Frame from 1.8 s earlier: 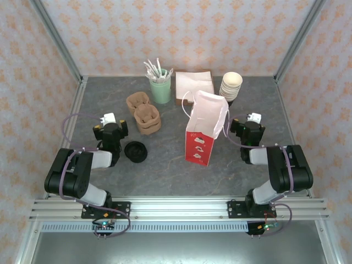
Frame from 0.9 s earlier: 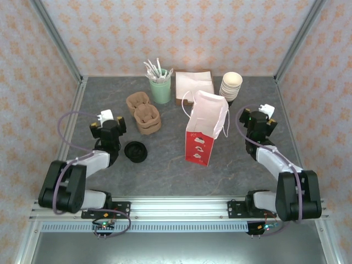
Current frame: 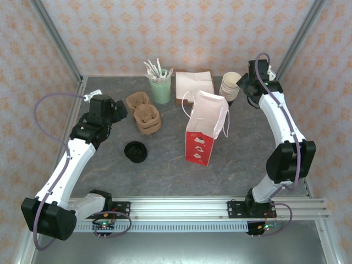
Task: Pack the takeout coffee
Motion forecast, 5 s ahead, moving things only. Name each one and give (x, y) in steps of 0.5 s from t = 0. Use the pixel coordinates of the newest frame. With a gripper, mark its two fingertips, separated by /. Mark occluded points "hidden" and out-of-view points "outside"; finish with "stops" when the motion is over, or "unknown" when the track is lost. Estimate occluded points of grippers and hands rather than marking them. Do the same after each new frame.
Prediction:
green paper cup: (230, 84) (230, 84) (230, 84) (230, 84) (231, 82) (239, 75) (246, 74) (245, 81) (244, 89) (216, 103) (177, 129)
red and white paper bag: (205, 128) (205, 128) (205, 128) (205, 128) (205, 128) (205, 128) (207, 127) (212, 124) (217, 122) stops
robot's left gripper: (98, 114)/(118, 106) (101, 115)/(122, 107) (101, 116)/(122, 108) (101, 116)/(122, 108) (103, 115)/(124, 107) (126, 116)/(145, 112) (160, 144)/(172, 151) (183, 148)/(190, 154) (194, 141)/(201, 147) (159, 123)/(173, 129) (110, 137)/(128, 133)
robot's right gripper: (244, 83)/(255, 93) (239, 82)/(247, 88) (239, 81)/(244, 85) (240, 83)/(242, 84) (241, 83)/(241, 83) (254, 70)/(254, 70) (267, 73)/(267, 73) (265, 89)/(265, 89) (265, 91)/(265, 91) (241, 100)/(241, 100) (183, 121)/(183, 121)

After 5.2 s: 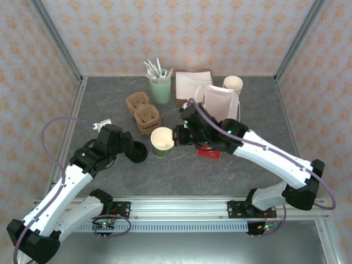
black cup lid: (135, 151) (135, 151) (135, 151) (135, 151) (135, 151) (136, 143) (136, 136) (138, 133) stops
robot's left gripper: (109, 143)/(127, 137) (116, 159)/(132, 153) (120, 157)/(133, 152) (123, 155)/(132, 151) (125, 154)/(130, 152) (127, 148)/(129, 147) (129, 139)/(129, 139) (131, 135)/(132, 135) stops
robot's right gripper: (175, 134)/(175, 134) (175, 138)/(175, 138) (173, 141)/(173, 141) (175, 143)/(176, 143) (175, 140)/(181, 141) (179, 129)/(186, 131) (175, 127)/(182, 129) (154, 118)/(161, 120) (146, 125)/(153, 126) (145, 126)/(152, 128) (145, 129)/(149, 130)

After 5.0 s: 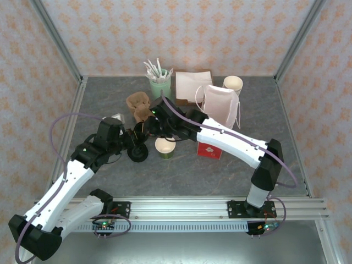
black cup lid: (141, 133) (142, 133) (152, 133) (164, 133) (173, 133) (173, 135) (173, 138) (172, 140) (171, 139) (161, 136) (153, 135)
robot's left gripper: (133, 136)/(134, 135) (132, 136)/(138, 135) (135, 128)/(149, 135) (150, 130)/(162, 145) (161, 133)/(167, 144) (162, 134)/(166, 142) (163, 139)/(166, 145) (164, 144)/(165, 147) (164, 143)/(165, 144) (153, 139)/(154, 139) (148, 142)/(149, 142)
robot's right gripper: (145, 129)/(149, 130) (150, 130)/(150, 130) (166, 122)/(166, 122) (182, 127)/(182, 127) (185, 131)/(185, 131) (185, 133)/(185, 133) (184, 133)/(184, 133) (183, 134)/(183, 134) (181, 128)/(186, 131) (185, 120)/(190, 122) (171, 133)/(177, 135)

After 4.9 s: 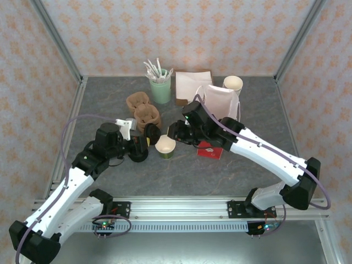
green paper cup: (166, 146) (166, 146) (166, 146) (166, 146) (166, 146) (166, 146) (159, 147) stops
red and white paper bag: (217, 122) (219, 121) (215, 121) (209, 120) (204, 119) (207, 114) (204, 127) stops
robot's right gripper: (170, 133)/(175, 135) (184, 134)/(189, 136) (202, 135)/(207, 136) (201, 135)/(206, 136) (182, 136)/(187, 137) (190, 133)/(195, 134) (196, 125)/(203, 127) (187, 137)/(200, 135) (181, 141)/(195, 136) (185, 133)/(196, 129) (188, 130)/(190, 129)

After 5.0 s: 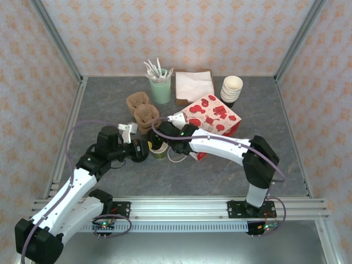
red and white paper bag: (205, 126) (205, 122) (229, 126) (239, 126) (242, 131) stops
robot's left gripper: (150, 145)/(151, 145) (150, 145)/(151, 145) (150, 145)/(151, 145) (150, 145)/(152, 145) (150, 145)/(151, 145) (150, 145)/(151, 145) (146, 144)/(147, 144) (145, 148)/(147, 146) (145, 149)/(148, 147) (143, 148)/(149, 145) (142, 147)/(148, 144)
robot's right gripper: (188, 130)/(190, 129) (208, 115)/(208, 115) (241, 118)/(241, 118) (247, 118)/(252, 121) (261, 112)/(272, 119) (211, 118)/(219, 121) (166, 129)/(175, 132) (160, 129)/(171, 133) (160, 130)/(170, 134) stops

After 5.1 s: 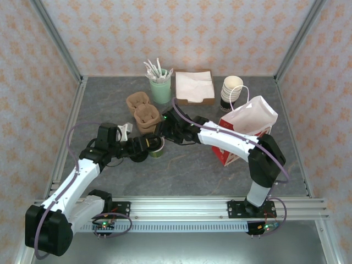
robot's right gripper: (158, 132)/(168, 136) (157, 132)/(167, 136) (157, 132)/(167, 136) (159, 134)/(169, 137) (159, 133)/(169, 137) (161, 134)/(169, 136) (164, 136)/(172, 139) (165, 138)/(173, 141) (168, 141)/(176, 143) (166, 139)/(174, 142) (164, 139)/(172, 142)

